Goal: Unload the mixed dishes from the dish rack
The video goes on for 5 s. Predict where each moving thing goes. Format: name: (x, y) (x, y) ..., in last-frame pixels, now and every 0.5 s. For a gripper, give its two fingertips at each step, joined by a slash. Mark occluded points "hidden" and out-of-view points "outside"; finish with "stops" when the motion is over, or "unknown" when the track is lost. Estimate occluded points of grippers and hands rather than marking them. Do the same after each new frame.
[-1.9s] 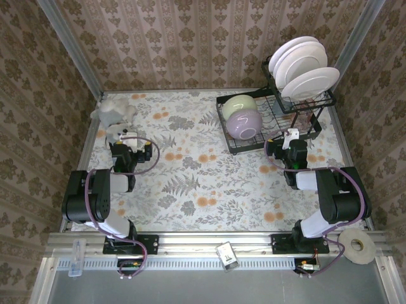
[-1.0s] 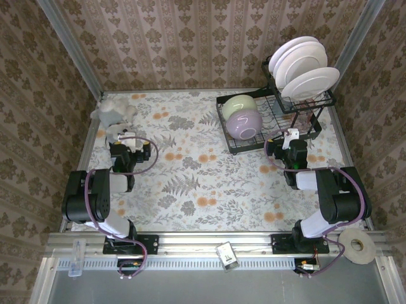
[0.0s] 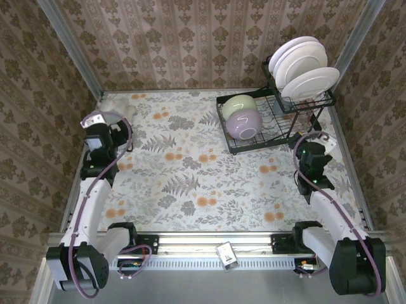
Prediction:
black wire dish rack: (277, 113) (277, 113) (277, 113) (277, 113) (277, 113) (277, 113) (277, 115) (274, 116) (267, 118) (257, 122) (256, 127)
blue and white striped plate: (310, 84) (310, 84) (310, 84) (310, 84) (310, 84) (310, 84) (312, 85) (310, 86) (302, 87) (291, 89) (293, 95)
blue and white striped plate: (301, 69) (301, 69) (301, 69) (301, 69) (301, 69) (301, 69) (302, 70) (298, 73) (289, 74) (276, 78) (275, 85)
white plate: (298, 65) (298, 65) (298, 65) (298, 65) (298, 65) (298, 65) (298, 66) (294, 68) (284, 69) (270, 72) (267, 79)
white plate: (294, 57) (294, 57) (294, 57) (294, 57) (294, 57) (294, 57) (293, 58) (288, 61) (278, 62) (262, 66) (258, 75)
light green bowl: (239, 109) (239, 109) (239, 109) (239, 109) (239, 109) (239, 109) (240, 113) (238, 119) (232, 124) (224, 133) (228, 148)
purple bowl: (244, 124) (244, 124) (244, 124) (244, 124) (244, 124) (244, 124) (246, 128) (245, 133) (241, 138) (236, 146) (243, 159)
grey-blue cup: (282, 106) (282, 106) (282, 106) (282, 106) (282, 106) (282, 106) (282, 108) (278, 109) (270, 109) (258, 112) (256, 118)
translucent pink cup: (303, 114) (303, 114) (303, 114) (303, 114) (303, 114) (303, 114) (304, 115) (302, 115) (294, 114) (283, 115) (282, 120)
robot's left gripper: (98, 133)/(121, 122) (121, 142)/(142, 135) (159, 144)/(178, 150) (169, 148)/(187, 159) (169, 149)/(186, 160) (168, 149)/(186, 160) (166, 147)/(184, 158) stops
robot's right gripper: (301, 135)/(320, 149) (289, 142)/(300, 158) (269, 139)/(278, 151) (262, 137)/(269, 148) (260, 140)/(265, 148) (261, 143)/(262, 145) (263, 147)/(265, 148) (265, 152)/(266, 153) (259, 154)/(260, 155) (256, 160)/(257, 161) (263, 166)/(264, 167)

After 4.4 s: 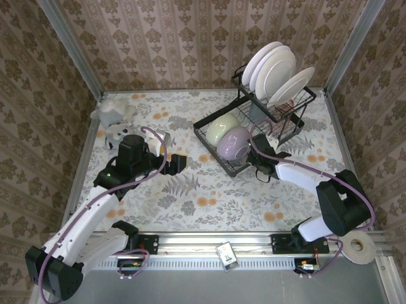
black wire dish rack: (257, 120) (257, 126) (258, 129) (263, 126) (274, 124) stops
blue and white striped plate: (291, 87) (293, 94) (295, 95) (299, 87) (311, 84) stops
blue and white striped plate: (276, 77) (275, 84) (275, 86) (278, 80) (291, 78) stops
white plate: (270, 70) (268, 78) (267, 80) (271, 75) (283, 73) stops
white plate: (263, 65) (259, 73) (258, 77) (261, 72) (273, 71) stops
light green bowl: (223, 130) (227, 145) (232, 152) (240, 148) (254, 147) stops
purple bowl: (234, 143) (241, 156) (249, 162) (258, 157) (273, 155) stops
grey-blue cup: (259, 111) (256, 117) (256, 119) (258, 115) (268, 111) stops
translucent pink cup: (283, 114) (282, 119) (281, 121) (282, 115) (292, 108) stops
robot's left gripper: (167, 148)/(186, 157) (166, 149)/(185, 156) (165, 148)/(184, 155) (165, 148)/(184, 155) (164, 147)/(184, 155) (165, 148)/(185, 156) (170, 146)/(188, 154) (179, 142)/(193, 153) (178, 143)/(192, 154) (184, 145)/(193, 158) (184, 142)/(192, 157)
robot's right gripper: (256, 158)/(257, 159) (260, 163)/(261, 164) (274, 172)/(274, 172) (280, 162)/(280, 162) (294, 158)/(295, 158) (309, 146)/(318, 159) (321, 127)/(336, 145) (321, 89)/(342, 108) (318, 75)/(334, 86) (321, 80)/(328, 84) (323, 81)/(324, 82)

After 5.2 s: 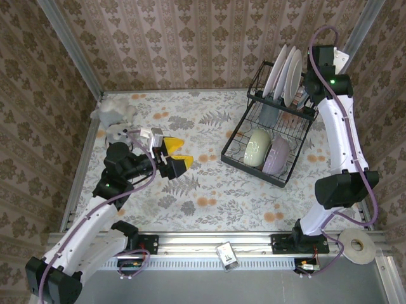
blue and white striped plate: (313, 84) (320, 90) (327, 96) (305, 108) (264, 123) (238, 132) (235, 131) (233, 129) (200, 108) (176, 123) (173, 127)
robot's left gripper: (183, 142)/(192, 157) (183, 142)/(191, 157) (182, 144)/(193, 155) (184, 139)/(193, 145) (195, 140)/(198, 142) (209, 139)/(211, 139) (211, 136)/(212, 136) (211, 134)/(211, 134) (181, 120)/(181, 120) (160, 133)/(161, 132) (158, 134)/(159, 133)
robot's right gripper: (323, 81)/(324, 82) (334, 74)/(335, 75) (350, 90)/(351, 91) (311, 120)/(312, 120) (266, 130)/(267, 130) (258, 130)/(259, 131) (254, 129)/(255, 129) (252, 127)/(254, 128) (246, 127)/(258, 131) (249, 137)/(263, 140) (250, 146)/(265, 148)

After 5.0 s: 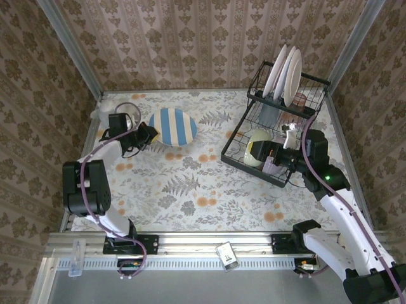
robot's left gripper: (158, 134)/(159, 133) (160, 130)/(160, 130) (159, 130)/(160, 129) (153, 131)/(159, 124) (138, 126)/(154, 114) (147, 123)/(168, 126) (167, 133)/(179, 147) (163, 134)/(176, 149) stops
robot's right gripper: (250, 146)/(265, 148) (251, 152)/(266, 151) (251, 155)/(266, 153) (251, 157)/(265, 155) (253, 155)/(269, 153) (266, 123)/(289, 125) (283, 92)/(308, 94) (281, 88)/(304, 88) (282, 89)/(305, 89) (288, 86)/(309, 86) (300, 83)/(320, 88)

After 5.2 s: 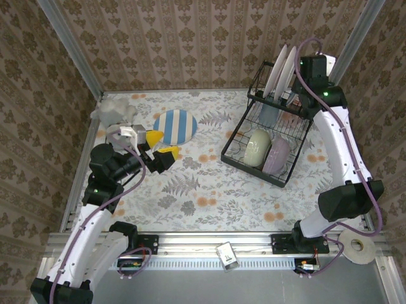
blue and white striped plate: (302, 80) (302, 80) (302, 80) (302, 80) (302, 80) (302, 78) (302, 75) hidden (320, 96) (277, 128) (241, 137)
robot's left gripper: (164, 134)/(177, 148) (163, 133)/(177, 147) (164, 133)/(177, 147) (164, 133)/(177, 147) (165, 134)/(177, 148) (171, 135)/(180, 149) (171, 134)/(181, 148) (172, 134)/(182, 147) (172, 136)/(182, 145) (173, 138)/(183, 147) (187, 145)/(196, 150)
robot's right gripper: (304, 81)/(322, 87) (303, 76)/(317, 82) (307, 76)/(316, 81) (308, 76)/(311, 77) (309, 76)/(310, 76) (307, 71)/(308, 72) (310, 65)/(312, 65) (330, 65)/(332, 65) (340, 104)/(342, 104) (288, 131)/(289, 131) (252, 138)/(253, 138)

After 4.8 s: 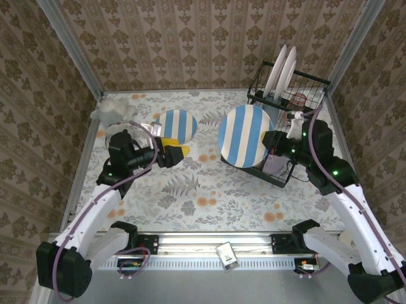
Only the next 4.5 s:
blue and white striped plate: (246, 136) (234, 137) (234, 136) (234, 134) (235, 133) (213, 118) (178, 115) (172, 123) (175, 121) (174, 125)
robot's left gripper: (179, 142)/(188, 148) (192, 144)/(200, 144) (202, 138)/(206, 135) (212, 139)/(214, 137) (215, 139)/(215, 138) (202, 130)/(202, 130) (158, 121)/(159, 120) (158, 132)/(159, 131) stops
robot's right gripper: (263, 135)/(264, 135) (252, 137)/(253, 137) (253, 135)/(253, 135) (253, 134)/(253, 135) (254, 133)/(254, 133) (253, 130)/(258, 137) (249, 135)/(258, 141) (253, 135)/(264, 142) (259, 135)/(268, 142) (256, 137)/(264, 142)

